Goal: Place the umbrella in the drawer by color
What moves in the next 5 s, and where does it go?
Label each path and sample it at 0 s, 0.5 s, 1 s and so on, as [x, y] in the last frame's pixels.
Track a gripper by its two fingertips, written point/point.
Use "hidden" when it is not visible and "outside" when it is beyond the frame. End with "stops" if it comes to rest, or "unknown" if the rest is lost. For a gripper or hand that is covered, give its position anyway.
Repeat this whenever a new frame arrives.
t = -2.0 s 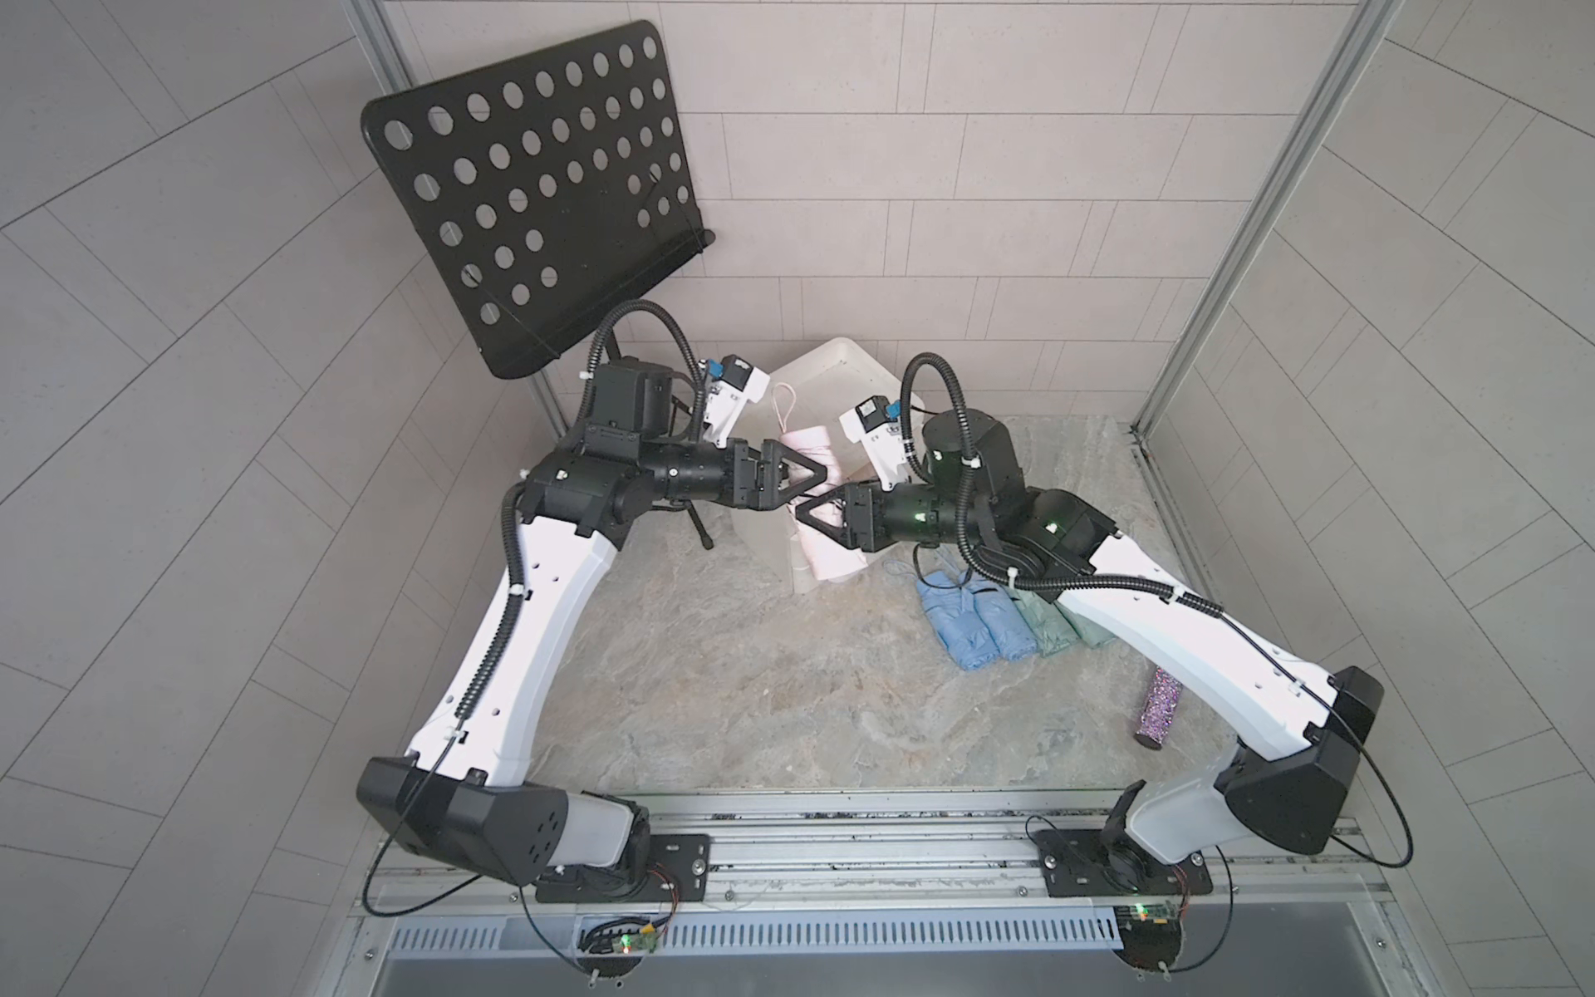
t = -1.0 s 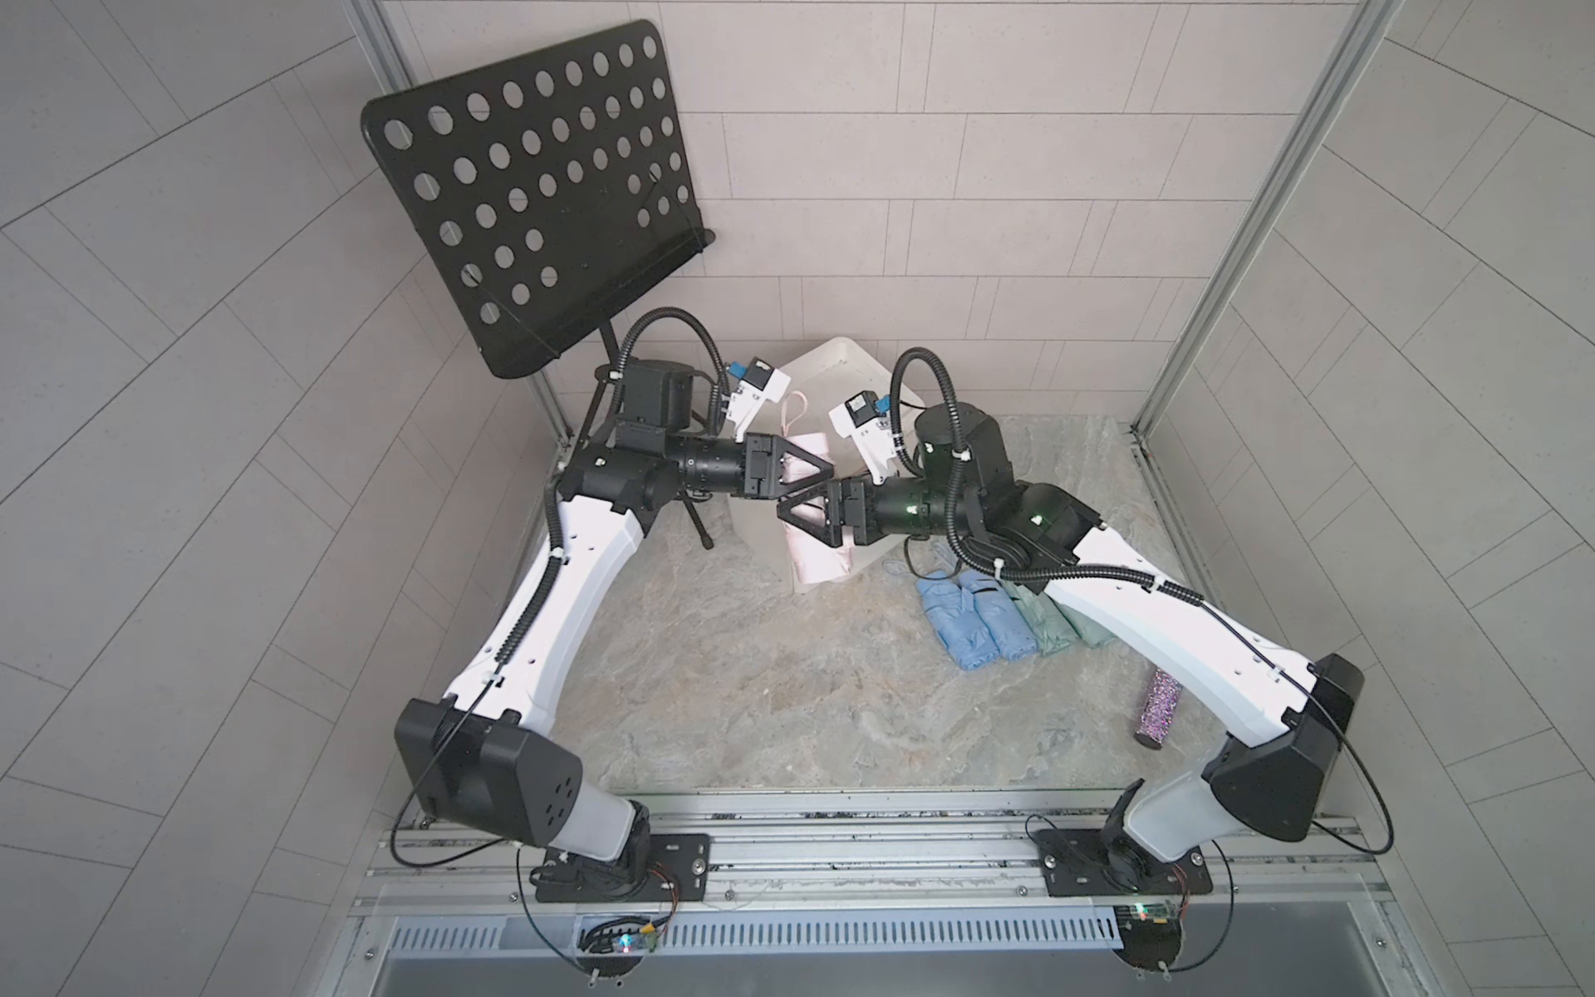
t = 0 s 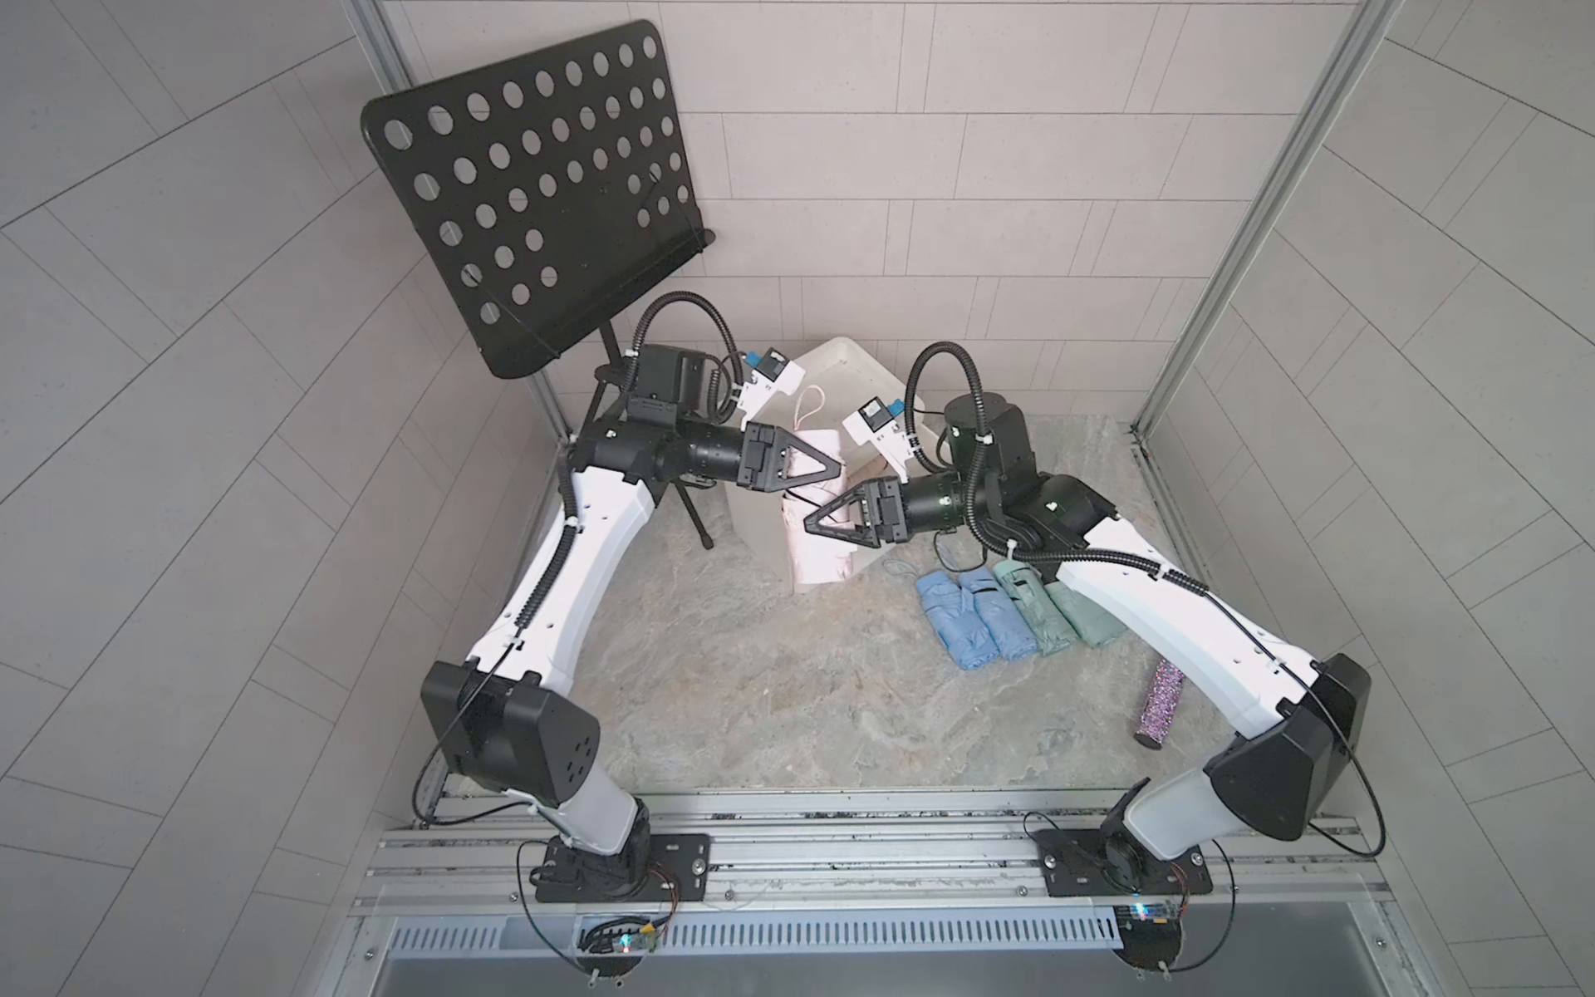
pink folded umbrella: [817, 506] [824, 504] [831, 501] [878, 453] [898, 449] [900, 466] [887, 476] [870, 494] stops
left gripper: [842, 466]/[837, 479] [828, 455]/[824, 467] [813, 443]/[810, 456] [788, 455]/[784, 466] [802, 500]/[797, 508] [805, 513]/[800, 521] [805, 513]/[800, 521] [805, 513]/[800, 521] [788, 469]/[780, 479] [760, 401]/[755, 411] [768, 399]/[760, 409]
right gripper: [802, 521]/[807, 531] [809, 514]/[814, 524] [816, 507]/[821, 517] [861, 454]/[868, 464] [880, 447]/[890, 459] [885, 461]/[897, 474] [875, 469]/[887, 481] [870, 451]/[892, 486] [887, 426]/[902, 449] [910, 459]/[917, 471] [917, 501]/[922, 511]

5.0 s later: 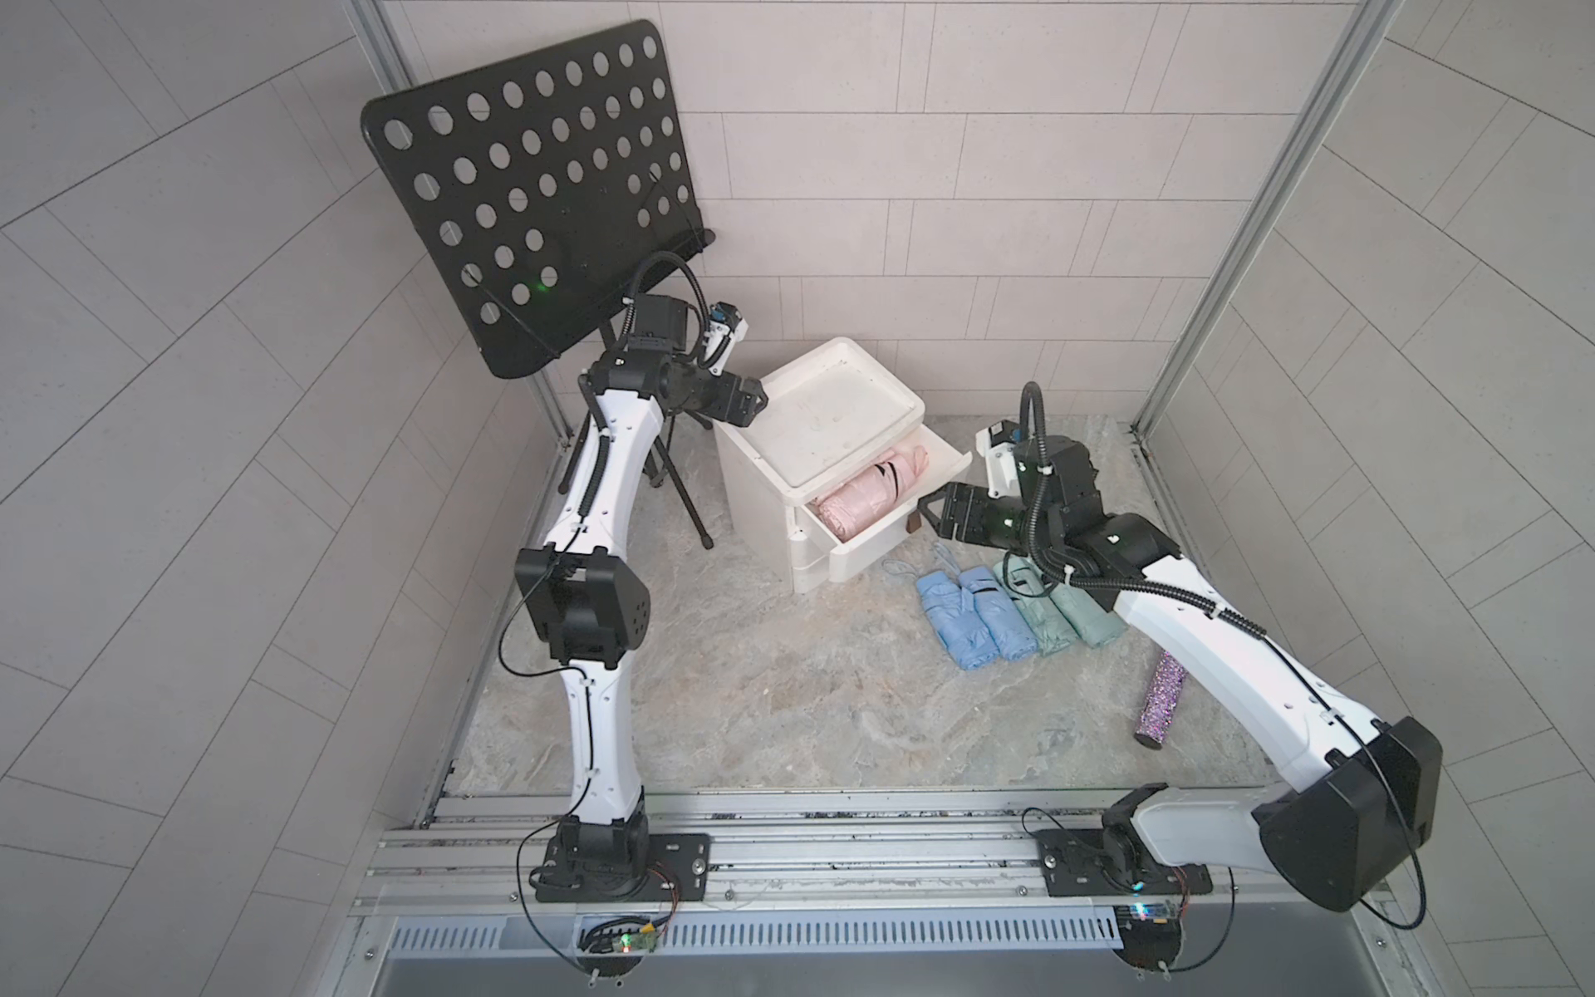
white drawer with brown tab: [872, 498] [872, 498] [872, 498] [867, 493] [856, 478] [840, 458] stops
right gripper: [917, 501]/[922, 511] [930, 516]/[933, 526] [921, 515]/[924, 524] [907, 508]/[912, 515] [895, 493]/[900, 500] [879, 473]/[884, 481] [876, 471]/[882, 479] [898, 468]/[906, 481] [879, 498]/[888, 510] [870, 503]/[878, 515] [864, 503]/[870, 514]

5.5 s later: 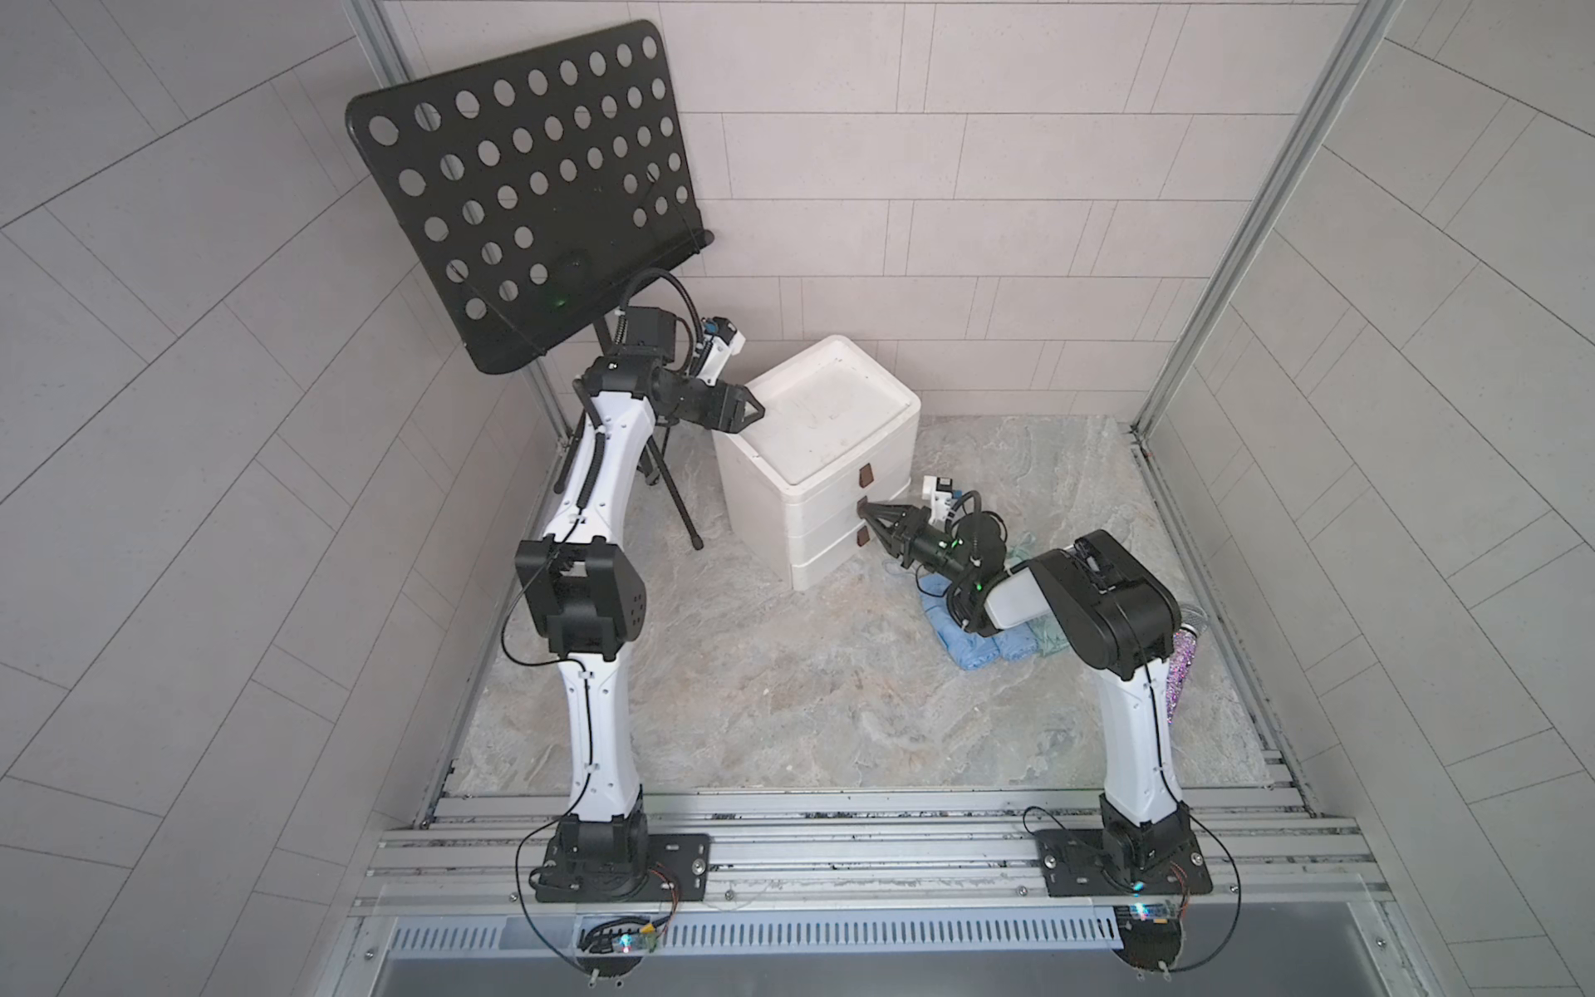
white drawer with brown tab: [842, 496] [844, 498] [853, 511] [869, 533] [875, 543] stops
left gripper: [768, 409]/[760, 419] [762, 409]/[755, 416] [761, 409]/[756, 416] [763, 408]/[758, 416] [765, 407]/[758, 416] [767, 404]/[760, 414] [758, 394]/[753, 404] [733, 381]/[730, 394] [773, 511]/[768, 518] [795, 586]/[790, 591] [797, 583]/[793, 588]
right gripper: [857, 503]/[862, 513] [863, 507]/[868, 516] [881, 527]/[886, 535] [899, 557]/[904, 564] [909, 573]/[914, 580] [914, 580]/[919, 590] [934, 569]/[942, 581] [977, 558]/[984, 571] [950, 608]/[962, 633] [945, 613]/[962, 641] [940, 623]/[967, 631]

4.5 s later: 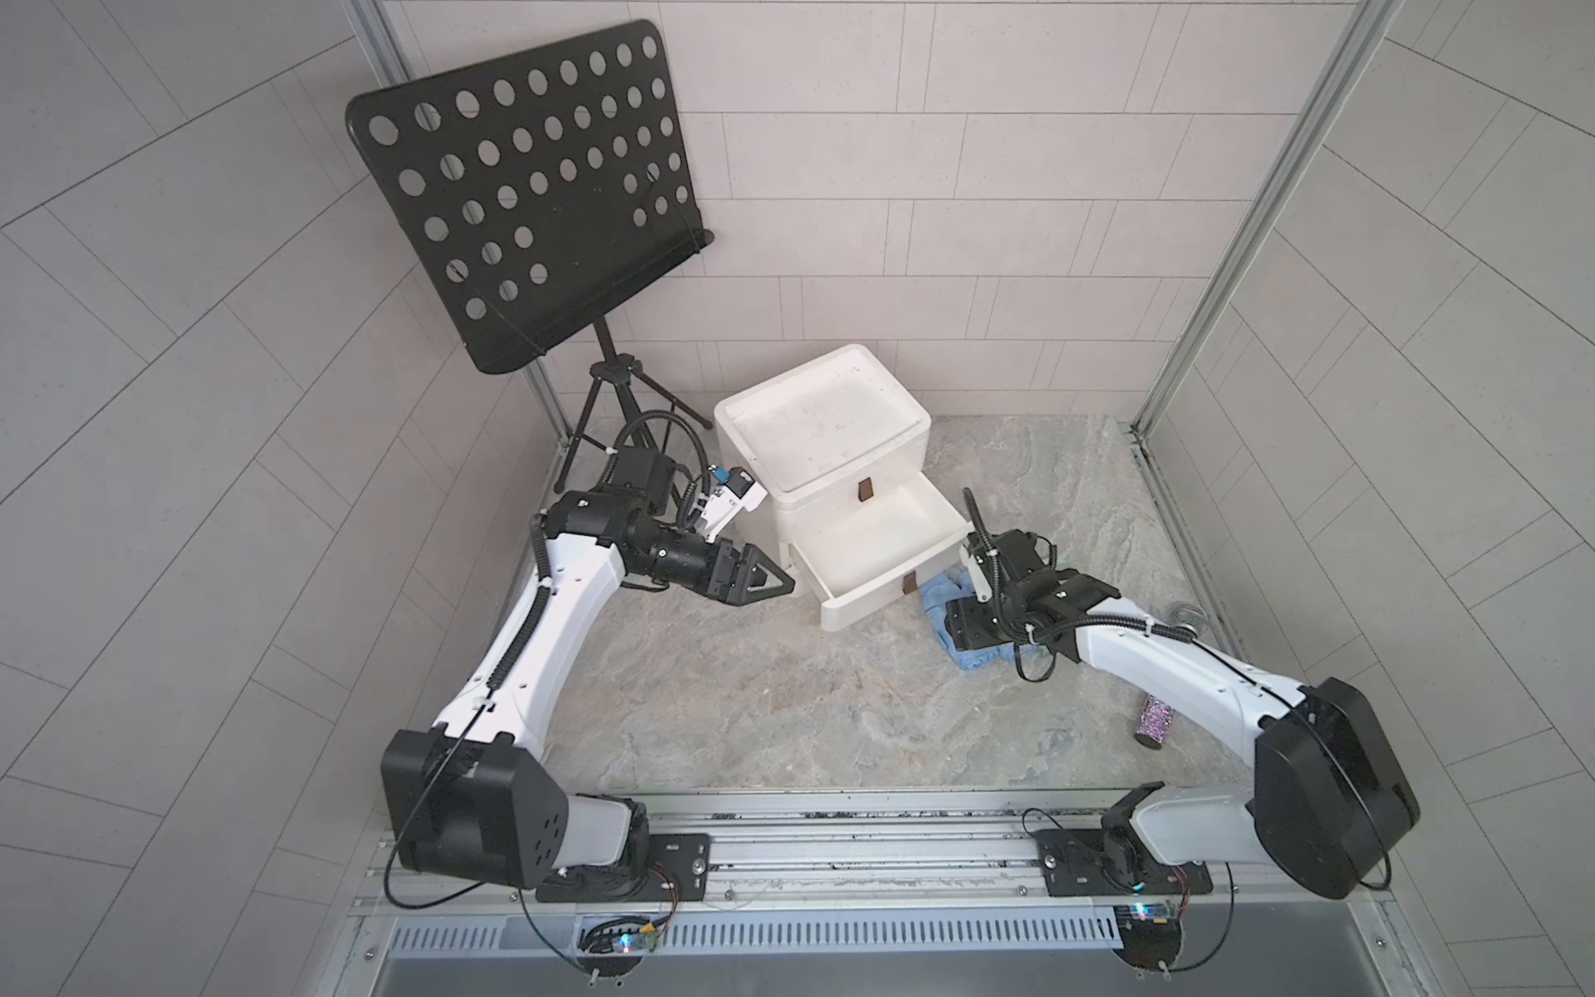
blue folded umbrella: [957, 618] [957, 618] [957, 618] [957, 621] [966, 639] [988, 628] [958, 580] [887, 508] [845, 494] stops
left gripper: [795, 586]/[790, 591] [797, 583]/[793, 588] [797, 583]/[793, 588] [797, 583]/[793, 588] [798, 573]/[793, 579] [800, 548]/[795, 556] [817, 528]/[812, 535] [852, 501]/[847, 508] [860, 466]/[852, 479] [857, 476]/[850, 486] [851, 479]/[845, 488]
right gripper: [945, 613]/[962, 641] [940, 623]/[967, 631] [937, 631]/[972, 631] [942, 633]/[972, 628] [954, 652]/[982, 646] [977, 645]/[1003, 642] [950, 597]/[973, 596] [882, 526]/[902, 528] [837, 513]/[855, 518] [830, 516]/[847, 521] [830, 519]/[852, 531]

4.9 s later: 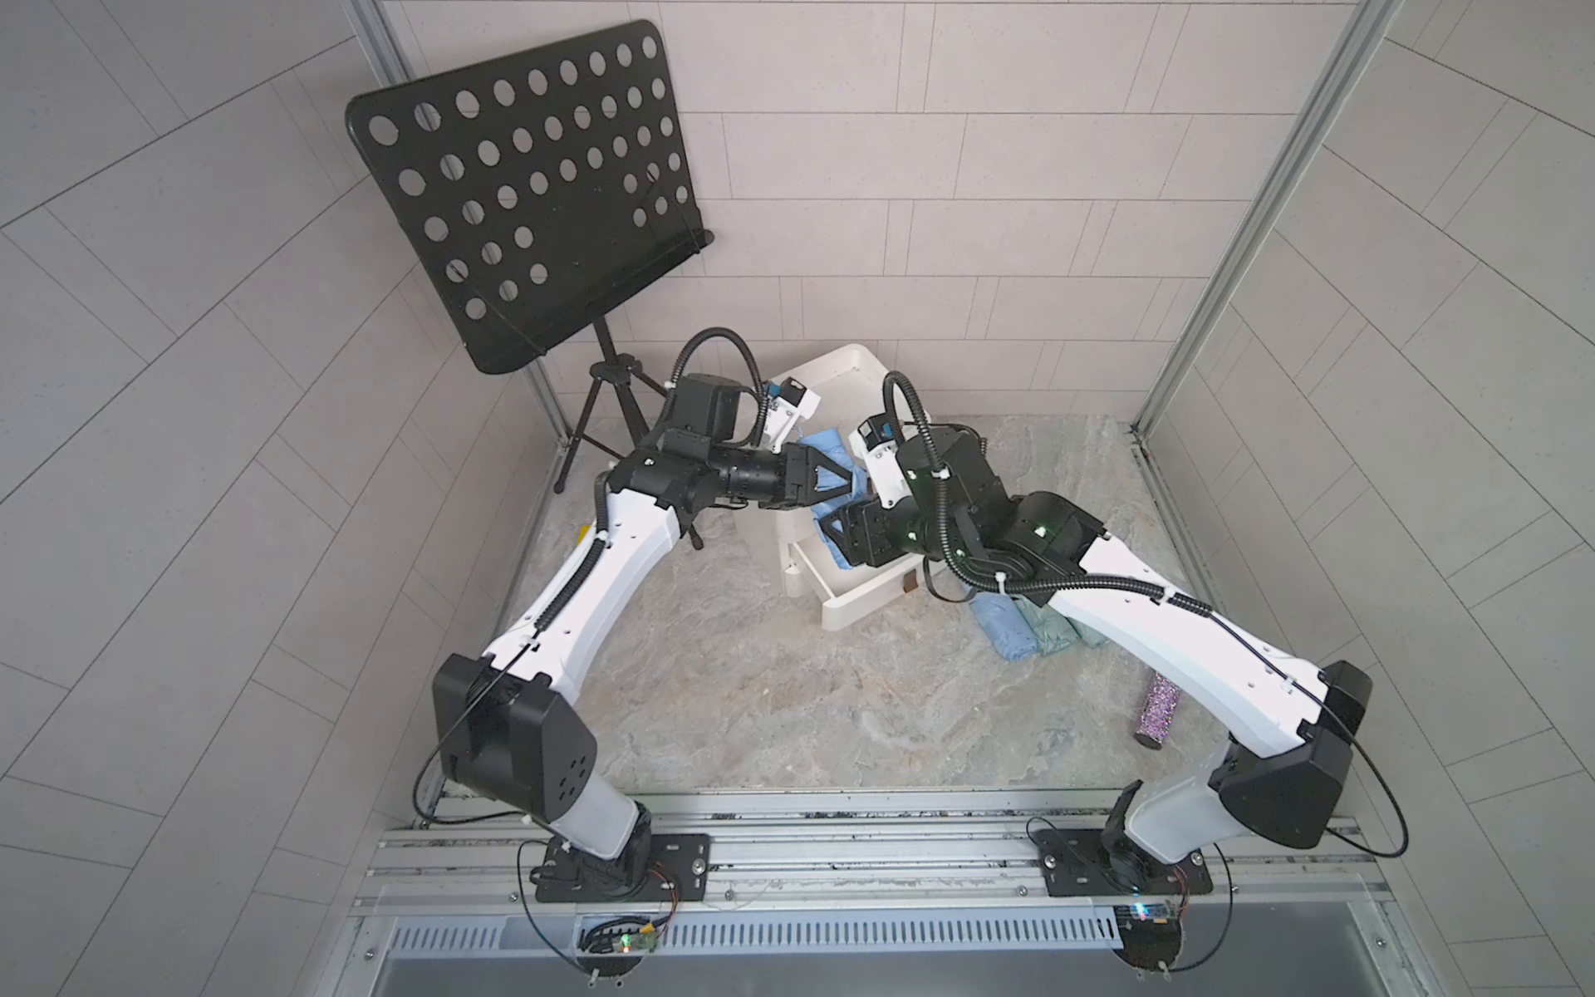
blue folded umbrella: [840, 498] [830, 494] [833, 497] [835, 500] [836, 507] [860, 478] [861, 449] [854, 445] [858, 448] [861, 450] [866, 469]
right gripper: [817, 521]/[842, 533] [882, 513]/[890, 523] [850, 517]/[856, 527] [833, 517]/[838, 527] [833, 519]/[838, 529] [854, 491]/[859, 501] [854, 462]/[860, 472] [848, 454]/[855, 463] [853, 449]/[859, 459] [858, 445]/[864, 455] [871, 436]/[876, 448]

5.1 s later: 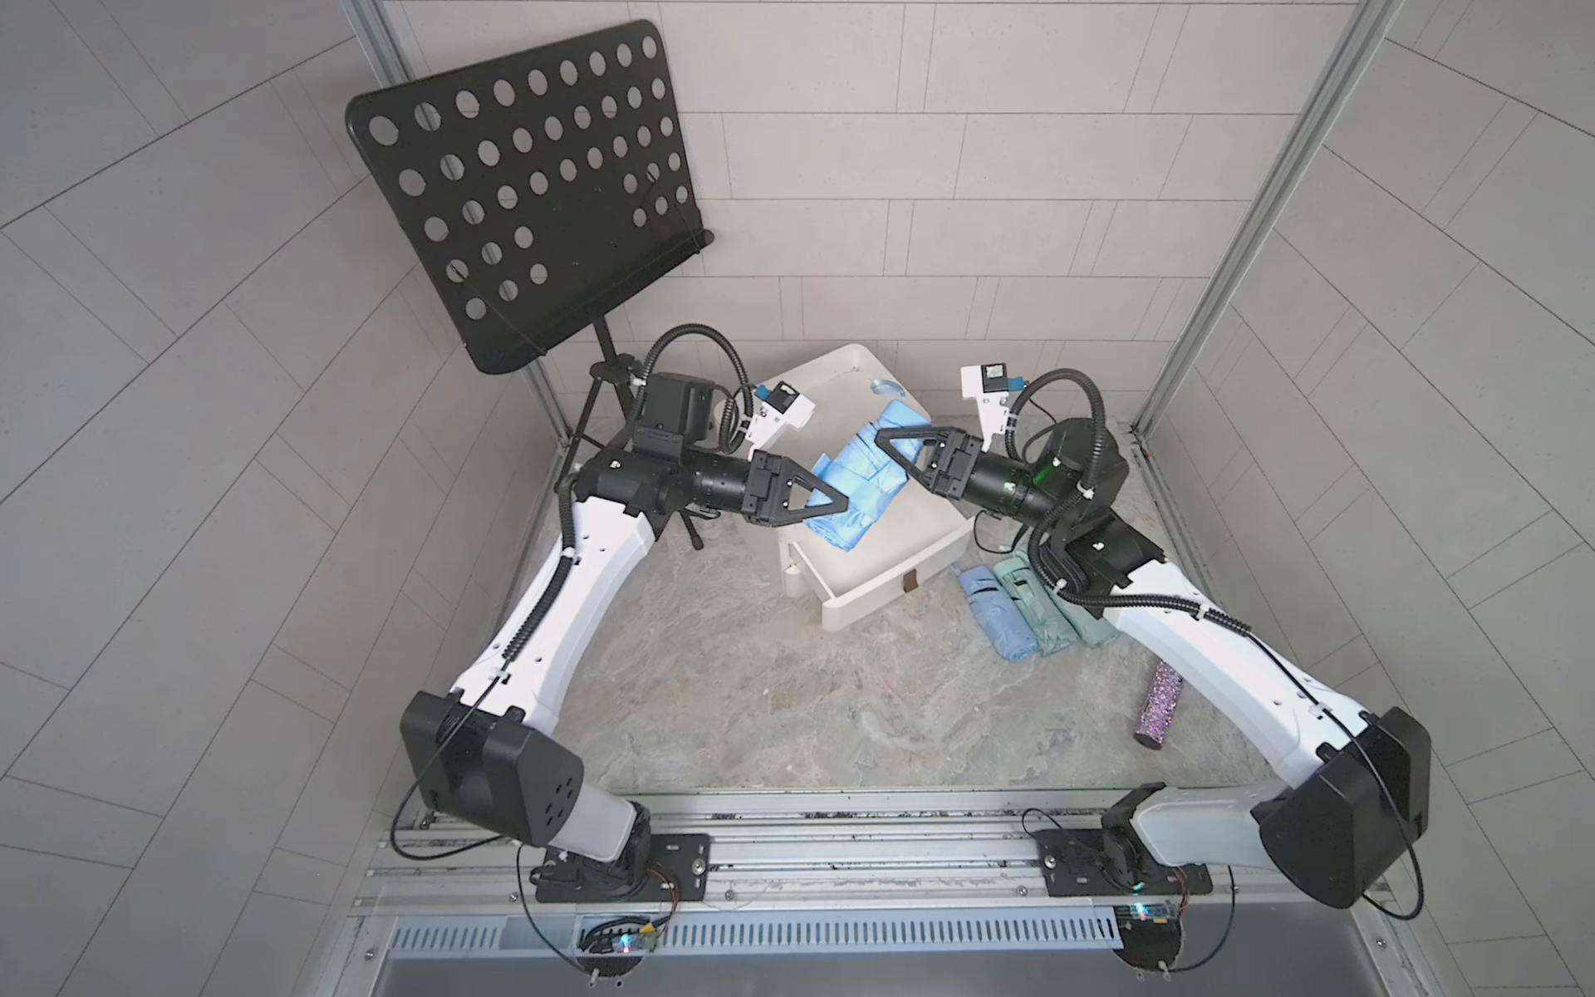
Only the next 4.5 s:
blue folded umbrella: [867, 476] [865, 491] [867, 500] [913, 486] [920, 509] [896, 524] [875, 528] [872, 526] [876, 528] [887, 553]
left gripper: [850, 501]/[842, 511] [847, 516]/[840, 526] [852, 516]/[844, 526] [811, 477]/[806, 487] [790, 486]/[785, 496] [789, 494]/[784, 504] [790, 496]/[785, 506] [790, 496]/[785, 506] [792, 498]/[787, 507] [817, 521]/[812, 528]
right gripper: [875, 434]/[880, 446] [865, 456]/[872, 469] [867, 474]/[874, 484] [913, 461]/[918, 473] [917, 485]/[931, 497] [892, 502]/[906, 516] [869, 505]/[887, 524] [862, 492]/[889, 524] [893, 472]/[912, 496] [972, 484]/[979, 501]

